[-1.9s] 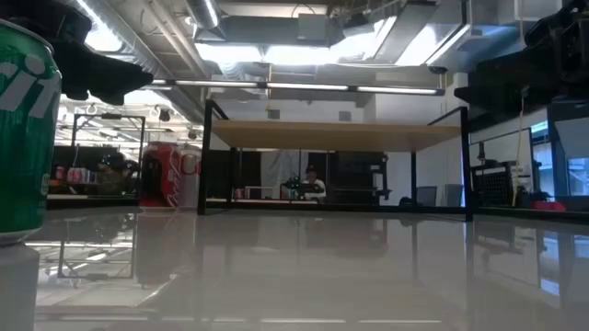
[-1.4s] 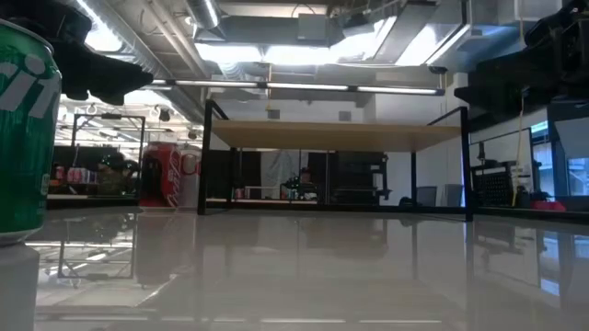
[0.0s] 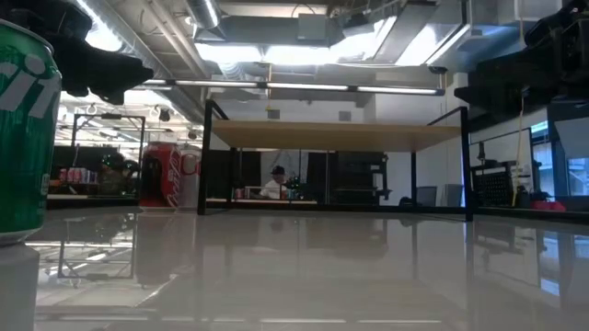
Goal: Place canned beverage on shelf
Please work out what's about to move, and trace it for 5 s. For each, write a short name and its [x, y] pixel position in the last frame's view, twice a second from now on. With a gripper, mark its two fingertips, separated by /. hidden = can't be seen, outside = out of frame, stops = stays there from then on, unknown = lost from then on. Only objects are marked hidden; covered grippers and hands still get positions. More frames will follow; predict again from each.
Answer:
robot's left gripper: [153, 74]/[143, 67] [153, 74]/[143, 66] [160, 84]/[155, 77] [160, 95]/[161, 83] [160, 103]/[163, 89] [163, 122]/[169, 96] [169, 84]/[168, 53] [169, 84]/[168, 51] [167, 84]/[167, 39] [156, 77]/[161, 34] [170, 34]/outside

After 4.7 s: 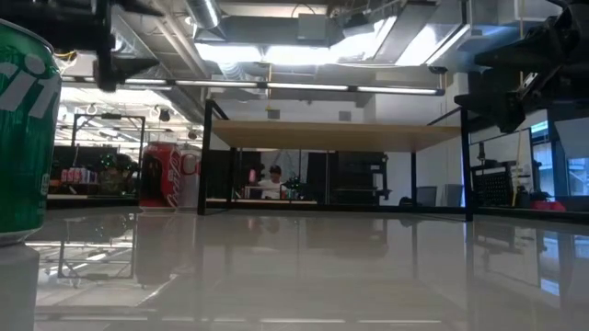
silver Diet Coke can: [187, 178] [187, 178] [187, 178] [187, 178] [187, 178] [187, 178] [187, 178] [187, 175] [188, 159] [187, 133] [186, 90]
robot's left gripper: [161, 60]/[167, 16] [178, 29]/[201, 3] [195, 76]/[220, 61] [188, 114]/[211, 104] [190, 138]/[211, 132] [185, 153]/[206, 149] [184, 165]/[204, 164] [187, 165]/[201, 164] [183, 155]/[197, 153] [181, 120]/[195, 116] [172, 85]/[187, 76]

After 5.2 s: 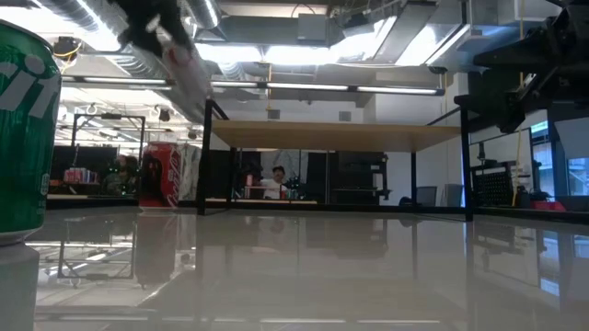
silver Diet Coke can: [187, 71] [227, 16] [251, 34] [265, 68] [255, 96] [247, 105] [251, 105] [254, 105] stops
robot's left gripper: [175, 62]/[190, 50] [206, 6]/outside [252, 32]/[265, 11] [255, 58]/[267, 41] [245, 86]/[257, 78] [239, 94]/[248, 86] [244, 99]/[253, 91] [245, 99]/[255, 90] stops
robot's right gripper: [472, 65]/[455, 103] [472, 65]/[455, 103] [472, 60]/[454, 99] [473, 44]/[454, 87] stops

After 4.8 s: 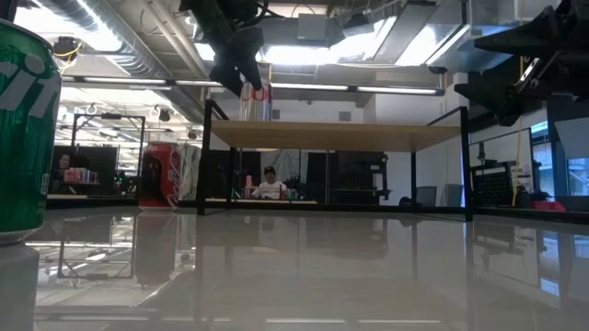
robot's left gripper: [247, 99]/[259, 88] [246, 99]/[257, 90] [243, 94]/[254, 86] [227, 51]/[237, 37] [180, 68]/[194, 58] [159, 125]/[174, 122] [154, 137]/[176, 136] [152, 158]/[178, 157] [162, 159]/[187, 159] stops
robot's right gripper: [473, 46]/[454, 89] [473, 46]/[454, 89] [473, 46]/[454, 88] [474, 45]/[454, 88] [479, 30]/[455, 76] stops

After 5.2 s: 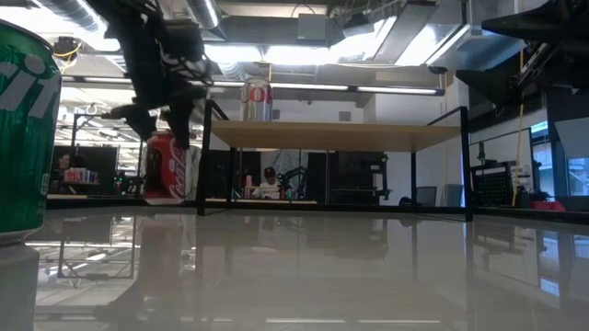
red Coca-Cola can: [166, 167] [168, 118] [185, 75] [258, 55] [308, 65] [324, 98] [295, 140] [288, 162] [290, 166] stops
robot's left gripper: [161, 152]/[183, 148] [164, 111]/[179, 94] [188, 73]/[193, 42] [250, 60]/[254, 20] [308, 45]/[315, 7] [321, 86]/[330, 63] [294, 115]/[299, 98] [297, 144]/[301, 131] [298, 143]/[302, 130] stops
robot's right gripper: [481, 27]/[456, 74] [481, 27]/[456, 74] [481, 25]/[456, 74] [482, 24]/[456, 74] [482, 24]/[456, 74] [480, 27]/[456, 74] [480, 28]/[456, 75] [478, 33]/[455, 79] [478, 34]/[455, 79] stops

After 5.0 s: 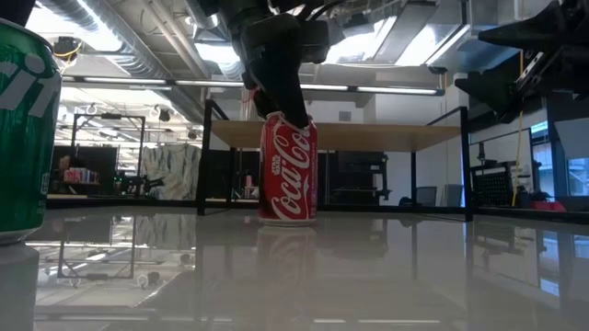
robot's left gripper: [298, 143]/[303, 126] [299, 117]/[307, 98] [285, 42]/[294, 17] [233, 23]/outside [213, 44]/[214, 16] [214, 48]/[214, 21] [213, 46]/[212, 16] stops
robot's right gripper: [478, 38]/[455, 83] [487, 8]/[458, 60] outside/[453, 12] outside/[380, 1] outside/[312, 36] [294, 65]/[290, 86] [288, 107]/[285, 121] [287, 137]/[284, 146] [290, 162]/[285, 167] [289, 162]/[285, 166] [292, 114]/[284, 130]

